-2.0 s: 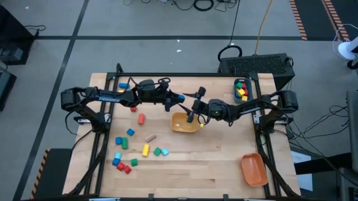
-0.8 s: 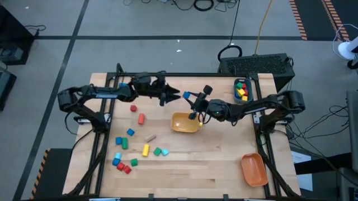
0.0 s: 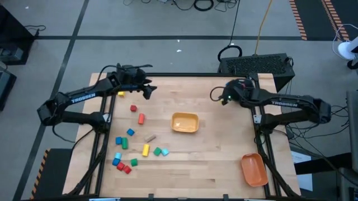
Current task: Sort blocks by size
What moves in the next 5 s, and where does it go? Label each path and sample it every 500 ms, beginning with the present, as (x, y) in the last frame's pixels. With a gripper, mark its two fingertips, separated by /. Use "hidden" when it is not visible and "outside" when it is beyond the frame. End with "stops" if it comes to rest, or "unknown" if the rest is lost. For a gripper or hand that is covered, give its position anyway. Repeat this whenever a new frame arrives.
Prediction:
blue cylinder: hidden hidden hidden hidden hidden hidden hidden hidden hidden (146, 89) (170, 95)
robot's left gripper: (152, 81)/(157, 87) (143, 80)/(149, 85) (140, 80)/(147, 85) (137, 79)/(144, 84) (129, 82)/(137, 85) (128, 82)/(133, 89) (124, 82)/(129, 89) (125, 83)/(128, 90) (131, 83)/(132, 86) (150, 84)/(152, 87) (173, 91)/(174, 94)
robot's right gripper: (229, 89)/(233, 87) (241, 89)/(245, 89) (246, 90)/(250, 90) (244, 89)/(252, 88) (233, 86)/(242, 84) (221, 89)/(230, 86) (220, 90)/(228, 87) (219, 91)/(227, 87) (217, 91)/(225, 88) (208, 97)/(214, 93) (187, 107)/(191, 102)

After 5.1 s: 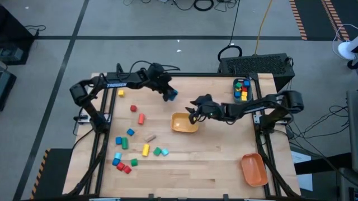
blue cylinder: (173, 95) (183, 101) (187, 103) (188, 113) (188, 118) stops
plain wooden cylinder: (150, 138) (150, 138) (150, 138) (150, 138) (150, 138) (150, 138) (150, 138) hidden hidden (166, 134) (167, 135)
robot's left gripper: (176, 91)/(177, 94) (187, 100)/(187, 103) (189, 102)/(189, 105) (184, 100)/(184, 105) (163, 102)/(164, 109) (157, 114)/(157, 120) (152, 128)/(154, 134) (150, 134)/(152, 140) (152, 134)/(153, 138) (164, 133)/(164, 138) (169, 133)/(168, 138)
robot's right gripper: (185, 107)/(190, 102) (181, 110)/(185, 104) (181, 109)/(183, 106) (182, 117)/(184, 114) (184, 124)/(186, 120) (183, 123)/(186, 118) (183, 120)/(187, 112) (183, 125)/(187, 117) (183, 126)/(187, 117) (179, 133)/(182, 125) (174, 139)/(175, 129)

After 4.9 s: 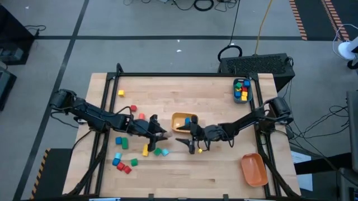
robot's left gripper: (168, 133)/(168, 138) (170, 134)/(169, 140) (170, 134)/(170, 140) (168, 133)/(167, 142) (157, 125)/(158, 134) (152, 120)/(154, 129) (148, 116)/(151, 124) (138, 110)/(143, 116) (139, 112)/(145, 117) (138, 115)/(144, 120) (140, 117)/(143, 120)
robot's right gripper: (175, 138)/(176, 129) (168, 139)/(169, 130) (168, 137)/(169, 132) (173, 130)/(173, 126) (179, 119)/(180, 115) (181, 121)/(182, 117) (181, 122)/(183, 116) (177, 120)/(179, 113) (176, 124)/(178, 117) (177, 125)/(179, 118) (180, 121)/(183, 115)

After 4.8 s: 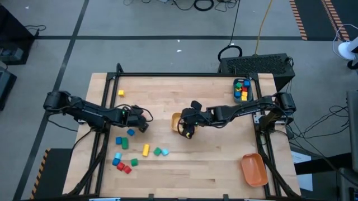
red cylinder: (142, 118) (145, 119) (148, 120) (152, 122) (155, 124) (161, 127) (162, 127) (162, 126) (163, 126) hidden (209, 165)
robot's left gripper: (139, 116)/(144, 120) (141, 117)/(144, 120) (152, 119)/(154, 123) (154, 121)/(156, 125) (159, 120)/(161, 125) (164, 124)/(164, 130) (166, 124)/(166, 130) stops
robot's right gripper: (179, 123)/(181, 116) (182, 121)/(185, 115) (177, 126)/(178, 119) (177, 129)/(178, 122) (185, 125)/(186, 118) (173, 127)/(174, 120) (167, 129)/(168, 120) (165, 129)/(166, 120) (165, 127)/(166, 120) (165, 125)/(165, 122) (166, 124)/(166, 122)

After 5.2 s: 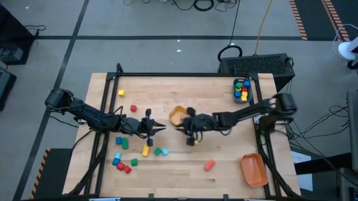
red cylinder: (209, 165) (224, 181) (239, 197) (237, 197) (236, 188) (240, 182) hidden hidden hidden hidden hidden
robot's left gripper: (166, 127)/(166, 129) (167, 130)/(167, 134) (170, 129)/(170, 133) (169, 134)/(169, 138) (166, 144)/(165, 148) (165, 144)/(165, 148) (165, 144)/(164, 148) (165, 144)/(164, 148) (164, 144)/(164, 148) (163, 139)/(163, 143) (163, 123)/(164, 125)
robot's right gripper: (176, 129)/(176, 127) (228, 166)/(227, 159) (242, 182)/(241, 173) outside outside (239, 194)/(240, 192) (242, 190)/(247, 184) (240, 188)/(245, 182) (234, 187)/(236, 183) (205, 163)/(206, 158) (183, 134)/(184, 130)

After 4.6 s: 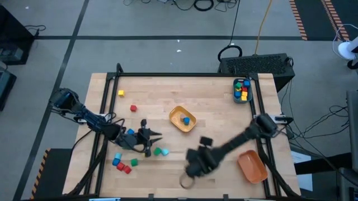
blue cylinder: (186, 121) hidden hidden hidden hidden (192, 120) (191, 122) (183, 130) stops
plain wooden cylinder: (182, 117) hidden hidden hidden hidden (188, 117) (187, 118) (182, 123) stops
red cylinder: hidden hidden hidden (177, 117) (180, 121) (181, 122) (179, 124) (173, 124) stops
yellow tray: (183, 119) (183, 119) (183, 119) (184, 119) (187, 120) (187, 120) (185, 122) (179, 126) stops
robot's left gripper: (163, 135)/(163, 138) (162, 120)/(163, 122) (164, 111)/(164, 114) (168, 114)/(168, 116) (172, 122)/(173, 124) (167, 122)/(167, 124) (163, 119)/(164, 121) (152, 120)/(153, 122) (147, 143)/(148, 145) (146, 147)/(146, 147) (146, 148)/(146, 148)
robot's right gripper: (199, 156)/(200, 152) (180, 130)/(181, 126) (183, 123)/(185, 116) (186, 115)/(188, 107) (188, 113)/(190, 105) (201, 113)/(203, 106) (198, 121)/(200, 116) (188, 129)/(189, 124) (191, 126)/(192, 121) (197, 124)/(198, 118) (199, 125)/(200, 119)

